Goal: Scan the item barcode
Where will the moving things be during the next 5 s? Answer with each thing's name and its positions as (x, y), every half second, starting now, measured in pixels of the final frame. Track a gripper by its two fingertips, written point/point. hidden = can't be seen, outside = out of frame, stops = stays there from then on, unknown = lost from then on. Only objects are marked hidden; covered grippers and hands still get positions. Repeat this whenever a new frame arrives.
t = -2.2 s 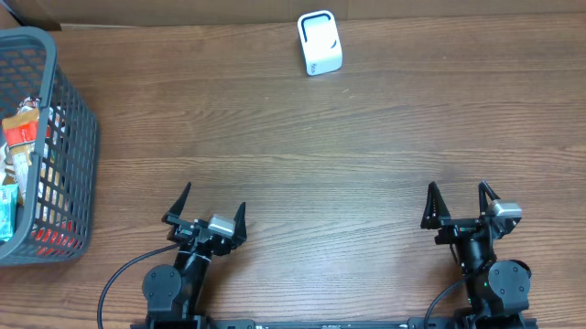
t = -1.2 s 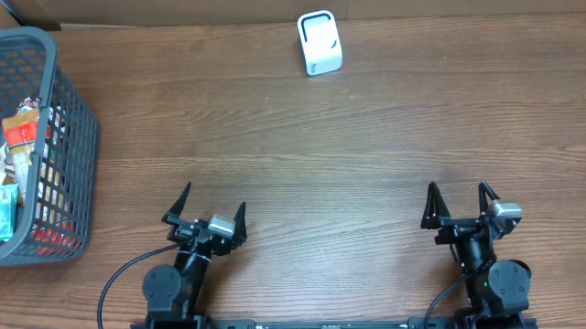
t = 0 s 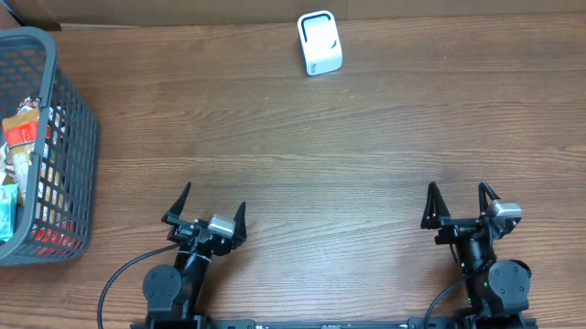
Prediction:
robot's left gripper: (192, 185)/(238, 204) (189, 185)/(236, 203) (189, 186)/(236, 202) (180, 191)/(228, 195) (176, 192)/(224, 194) (172, 189)/(220, 189) (166, 144)/(220, 147) (164, 101)/(217, 97) outside outside/(8, 140) (13, 190)/(41, 152)
robot's right gripper: (432, 185)/(478, 183) (432, 185)/(478, 183) (432, 185)/(478, 183) (432, 185)/(478, 183) (431, 185)/(476, 183) (429, 188)/(474, 183) (435, 173)/(485, 167) (413, 132)/(461, 132) (408, 144)/(455, 144) (415, 148)/(463, 150) (406, 147)/(453, 150)

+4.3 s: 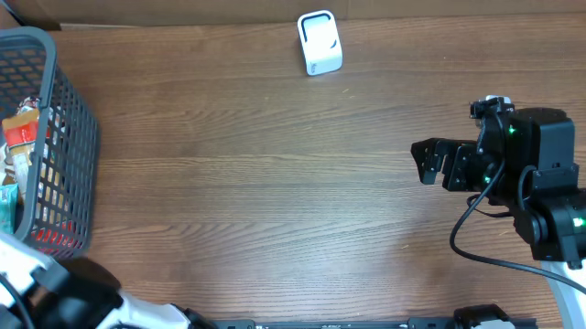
orange-ended spaghetti pack: (31, 181) (31, 181) (31, 181) (30, 185) (28, 187) (11, 161) (56, 127) (142, 87) (257, 130) (286, 160) (287, 164)
robot's left gripper: outside (9, 190)/(36, 150) (19, 192)/(48, 158) (34, 194)/(53, 174) (38, 185)/(39, 183) outside outside (99, 50)/(102, 49) (263, 119)/(264, 119) (275, 157)/(288, 154) (219, 66)/(268, 57)
robot's right gripper: (414, 149)/(462, 150) (409, 147)/(457, 150) (406, 146)/(453, 149) (406, 145)/(453, 148) (406, 144)/(453, 147) (406, 143)/(453, 146) (406, 141)/(453, 143) (406, 141)/(453, 143) (406, 143)/(453, 145) stops

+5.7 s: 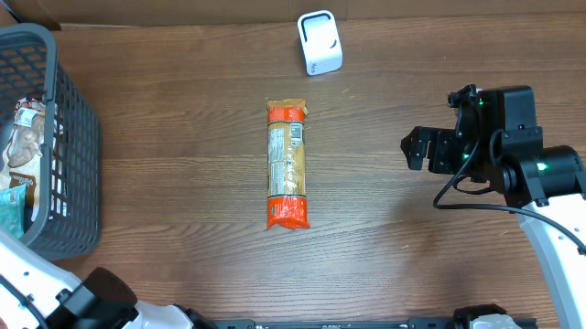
cream and brown food pouch: (32, 154) (32, 154) (32, 154) (32, 154) hidden hidden (24, 169) (25, 168) (26, 167) (26, 167) hidden
robot's left gripper: outside (5, 155)/(47, 130) (29, 162)/(69, 143) (11, 143)/(52, 131) (21, 168)/(52, 155) (29, 164)/(29, 164) (20, 149)/(20, 149) (15, 115)/(19, 111) (27, 162)/(59, 130) (20, 186)/(52, 155) (33, 195)/(50, 180)

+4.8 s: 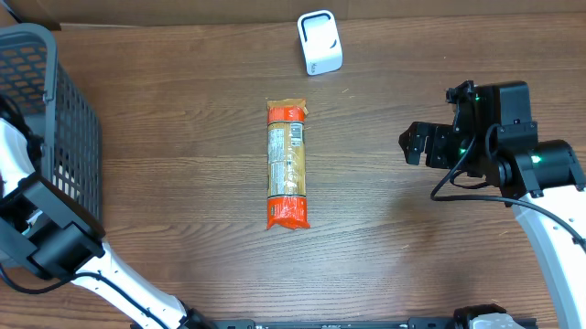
cream and brown food pouch: hidden hidden (22, 176) (29, 164) (29, 164) (29, 164) (29, 164) (27, 165) (17, 157) (31, 114) (127, 88)
robot's left gripper: (26, 193)/(54, 167) (33, 186)/(33, 186) (4, 154)/(4, 154) outside outside/(32, 141) (9, 169)/(41, 138) (30, 178)/(59, 149) (38, 158)/(43, 152) (28, 148)/(32, 143) outside (145, 79)/(153, 77)

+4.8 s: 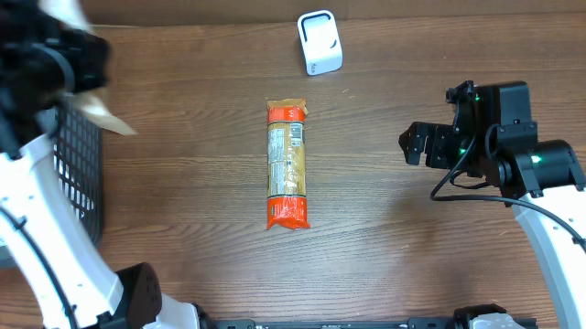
cream and brown food pouch: (81, 64) (197, 125) (249, 159) stops
white tube with gold cap: (61, 177) (61, 177) (61, 177) hidden hidden (61, 177) (61, 177) (60, 179) (27, 140) (20, 80) (153, 84)
robot's left gripper: (87, 49)/(96, 47) (209, 123)/(215, 122) (231, 157)/(272, 150) (146, 53)/(198, 37) outside (14, 172)/(44, 138) (53, 195)/(81, 166) (67, 188)/(68, 188) (26, 155)/(26, 155) (12, 65)/(12, 65) (171, 95)/(172, 95)

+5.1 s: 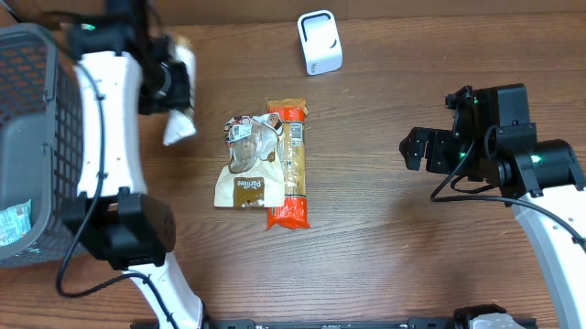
cream and brown food pouch: (249, 162) (257, 165) (263, 178) (268, 190) (271, 197) stops
white tube with gold cap: (181, 91) (226, 143) (239, 146) (252, 148) (259, 149) stops
robot's left gripper: (186, 108)/(186, 108) (226, 154)/(226, 154) (254, 160)/(254, 160) (226, 173)/(264, 171) (153, 58)/(208, 48) outside outside/(28, 173) (12, 234)/(50, 204) (2, 242)/(44, 218) (14, 239)/(36, 227) (29, 233)/(29, 233)

